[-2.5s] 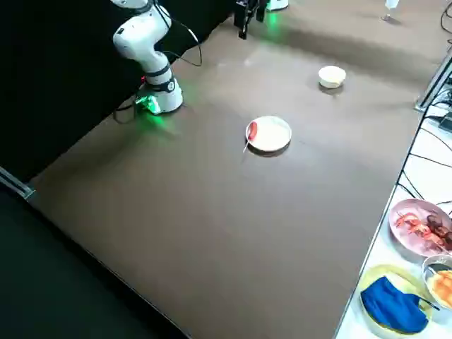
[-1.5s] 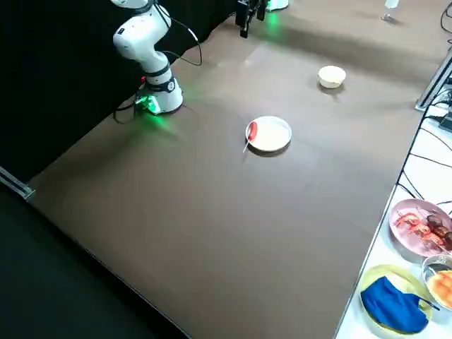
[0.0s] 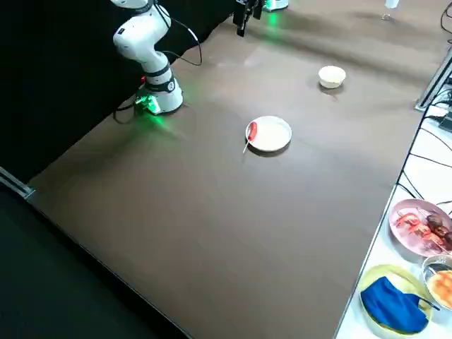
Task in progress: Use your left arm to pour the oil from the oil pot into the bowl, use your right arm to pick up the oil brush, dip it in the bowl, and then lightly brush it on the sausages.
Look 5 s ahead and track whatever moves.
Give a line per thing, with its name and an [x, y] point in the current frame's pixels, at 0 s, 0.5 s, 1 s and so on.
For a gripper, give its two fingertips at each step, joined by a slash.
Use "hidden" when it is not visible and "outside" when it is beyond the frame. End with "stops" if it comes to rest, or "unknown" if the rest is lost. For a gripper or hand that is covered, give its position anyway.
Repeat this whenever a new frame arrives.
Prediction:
robot's left gripper: outside outside outside outside outside outside outside outside outside outside/[399, 0] [388, 3]/[398, 4]
robot's right gripper: [242, 35]/[256, 20] [242, 35]/[257, 20] [246, 37]/[260, 22] [255, 38]/[268, 22] [263, 37]/[276, 21] [269, 33]/[281, 17] [266, 35]/[279, 19] [267, 34]/[280, 18] stops

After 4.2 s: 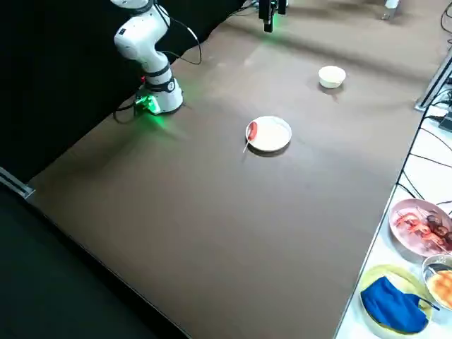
clear oil bottle with white cap: [391, 6] [393, 6] [396, 6] [396, 4] [394, 2] [386, 5] [373, 14] [365, 27] [357, 40] [350, 51] [351, 52]
robot's left gripper: outside outside/[397, 1] [391, 2]/[401, 3] outside/[403, 1] outside/[401, 3] [382, 6]/[391, 11] [364, 21]/[374, 25] [355, 39]/[365, 42] [349, 52]/[360, 54] [343, 60]/[354, 62] [343, 61]/[354, 63]
robot's right gripper: [269, 32]/[280, 16] [268, 31]/[279, 15] [268, 31]/[279, 15] [269, 29]/[280, 14] [270, 32]/[280, 16] [270, 32]/[280, 17] [266, 32]/[277, 17] [267, 28]/[278, 13] [267, 29]/[278, 13] [271, 35]/[282, 20] [273, 41]/[283, 26]

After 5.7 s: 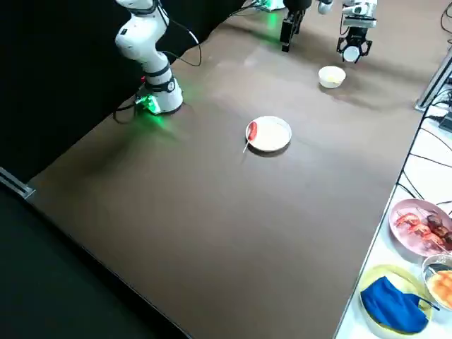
clear oil bottle with white cap: [351, 53] [358, 50] [365, 48] [370, 44] [375, 34] [383, 18] [390, 3] [388, 2] [386, 1] [384, 3] [383, 6]
robot's left gripper: [344, 62]/[355, 64] [346, 62]/[357, 63] [356, 59]/[367, 60] [361, 54]/[372, 55] [368, 42]/[378, 45] [380, 18]/[390, 23] [384, 2]/[394, 6] outside outside outside outside
robot's right gripper: [286, 50]/[294, 34] [288, 53]/[297, 35] [294, 57]/[300, 36] [303, 58]/[309, 36] [321, 66]/[326, 46] [337, 78]/[339, 59] [339, 84]/[341, 72] [338, 86]/[340, 75] [336, 87]/[338, 78] [336, 84]/[337, 79] [336, 83]/[337, 80]

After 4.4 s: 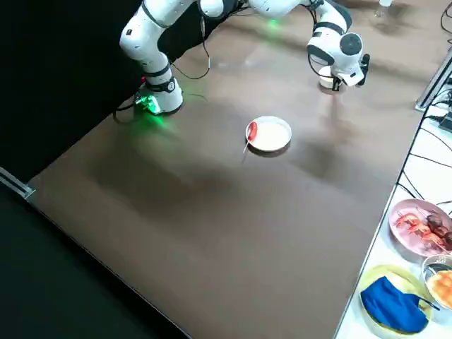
small wooden oil brush: [331, 81] [332, 80] [332, 79] [329, 78] [313, 82] [297, 88] [284, 103] [272, 117] [262, 129] [261, 134] [259, 139]
robot's right gripper: [336, 84]/[337, 79] [336, 83]/[337, 80] [338, 80]/[338, 79] [338, 73]/[338, 73] [336, 58]/[336, 57] [307, 88]/[307, 87] [285, 109]/[286, 108] [279, 121]/[279, 120] [273, 128]/[273, 127] [271, 135]/[271, 134] [270, 142]/[270, 141]

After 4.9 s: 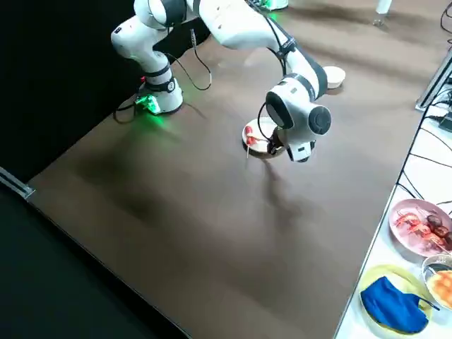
small wooden oil brush: [259, 138] [259, 141] [260, 143] [260, 144] [260, 138] [260, 132] [274, 112] [293, 94] [309, 87] [325, 80] hidden
robot's right gripper: [271, 140]/[272, 139] [273, 143]/[273, 142] [277, 138]/[277, 137] [273, 142]/[274, 141] [275, 135]/[275, 135] [273, 130]/[274, 129] [283, 114]/[283, 113] [306, 81]/[307, 81] [335, 62]/[335, 61] [344, 64]/[345, 63] [338, 76]/[339, 75]

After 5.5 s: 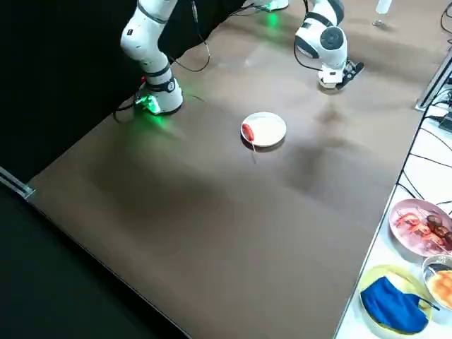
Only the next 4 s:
robot's right gripper: [336, 77]/[337, 76] [333, 80]/[339, 74] [331, 79]/[338, 73] [320, 82]/[327, 73] [294, 67]/[305, 48] [277, 40]/[289, 22] [265, 42]/[277, 26] [265, 46]/[278, 30] [263, 45]/[276, 29]

